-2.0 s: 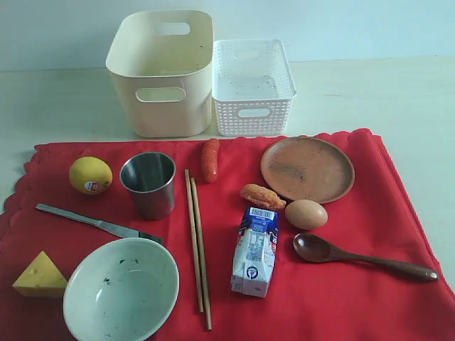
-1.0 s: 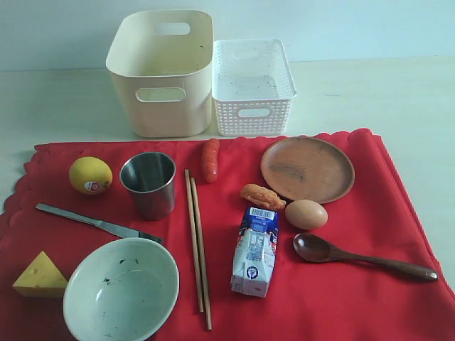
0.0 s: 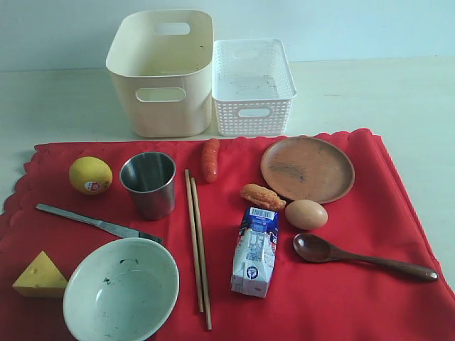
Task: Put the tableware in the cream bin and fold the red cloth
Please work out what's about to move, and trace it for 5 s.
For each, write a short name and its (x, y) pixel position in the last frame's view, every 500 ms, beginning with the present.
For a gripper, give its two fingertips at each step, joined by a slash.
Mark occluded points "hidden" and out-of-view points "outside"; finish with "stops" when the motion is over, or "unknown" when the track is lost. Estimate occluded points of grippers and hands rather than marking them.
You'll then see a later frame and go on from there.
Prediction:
robot's right gripper: outside outside outside outside outside outside outside (380, 178)/(387, 175) (314, 190)/(341, 177) (284, 215)/(306, 196) (288, 216)/(309, 196)

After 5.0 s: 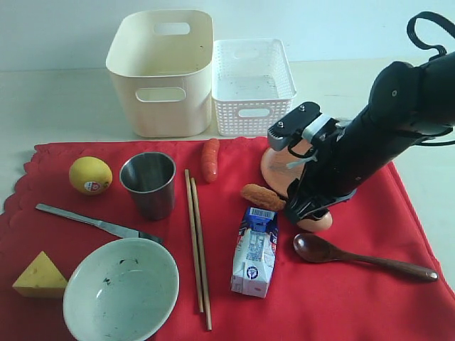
brown egg: (311, 217) (321, 227) (328, 235) (327, 234) (365, 249) (370, 253) (384, 272) (385, 270) (381, 269) (375, 230) (321, 139)
round wooden plate: (307, 170) (317, 179) (323, 186) (323, 186) (343, 200) stops
dark wooden spoon: (358, 258) (357, 261) (357, 264) (357, 264) (355, 271) (355, 271) (348, 285) stops
robot's right gripper: (288, 216)/(309, 196) (290, 220)/(308, 203) (291, 198)/(300, 190) (318, 247)/(332, 211) (322, 232)/(323, 228) (326, 226)/(330, 218) (366, 293)/(375, 254) (374, 287)/(391, 252) (374, 292)/(389, 263) (372, 267)/(391, 238) (305, 158)/(331, 140)

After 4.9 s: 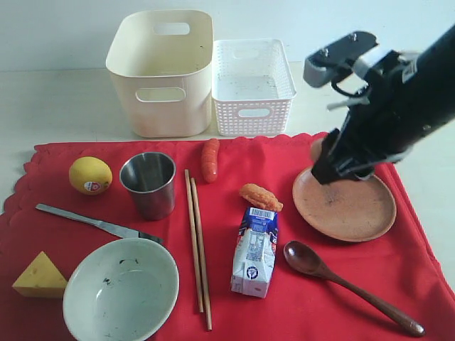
brown egg: (332, 151) (277, 90) (249, 79) (248, 81) (256, 89) (253, 91) (251, 93) (246, 98) (241, 103) hidden (241, 99)
robot's right gripper: (318, 182)/(342, 162) (257, 96)/(283, 85) (222, 76)/(246, 69) (240, 88)/(263, 83) (241, 95)/(264, 90) (239, 95)/(267, 89) (238, 61)/(269, 55) (251, 58)/(286, 55) (233, 77)/(272, 68) (242, 141)/(279, 131) (239, 174)/(273, 163)

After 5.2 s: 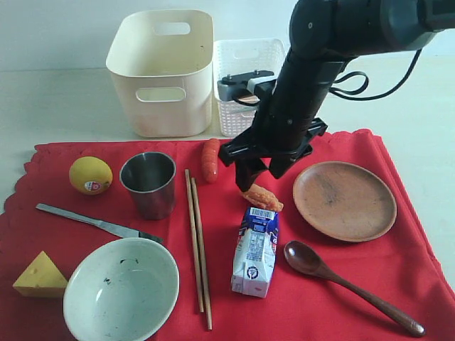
brown egg: (242, 99) (242, 99) (242, 99) (242, 98) (243, 98) (244, 98) (243, 97) (245, 96) (240, 91) (233, 86) hidden
orange fried chicken piece: (261, 198) (261, 198) (263, 198) (253, 141) (243, 84) (238, 45) (249, 81) (254, 104) (256, 109) stops
robot's right gripper: (239, 186)/(272, 175) (241, 196)/(272, 183) (245, 210)/(272, 193) (244, 188)/(265, 175) (217, 110)/(240, 98) (220, 32)/(245, 26) (237, 71)/(258, 67) (236, 95)/(262, 89) (236, 76)/(272, 67) (253, 92)/(290, 82) (235, 105)/(274, 103)

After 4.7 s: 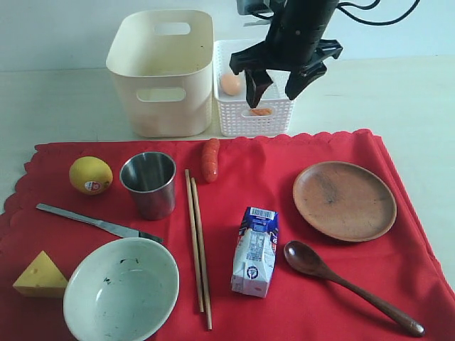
brown egg: (230, 84) hidden hidden (251, 79) (257, 79) (262, 80) (260, 80) (250, 80) (253, 79) (251, 79) (249, 79)
red sausage: (210, 161) (210, 161) (210, 161) (210, 161) (210, 161) (213, 161) (218, 162) (211, 107) (236, 49) (254, 31) (257, 69)
robot's right gripper: (250, 103)/(287, 96) (220, 110)/(258, 106) (183, 137)/(221, 124) (190, 146)/(226, 135) (194, 161)/(229, 151) (199, 162)/(224, 155) (205, 164)/(224, 158) (196, 108)/(216, 103) (214, 30)/(235, 27) (242, 23)/(261, 23) (245, 63)/(262, 62)

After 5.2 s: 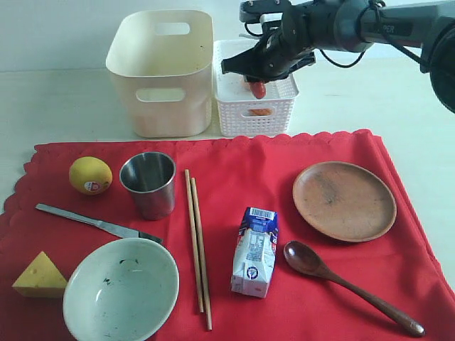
red sausage: (257, 83) (256, 92) stops
robot's right gripper: (246, 76)/(263, 75) (245, 86)/(270, 83) (258, 48)/(289, 45) (284, 27)/(321, 26) outside outside (321, 99)/(363, 100) (286, 196)/(324, 191) (235, 170)/(281, 169) (241, 204)/(300, 197) (230, 245)/(291, 235)

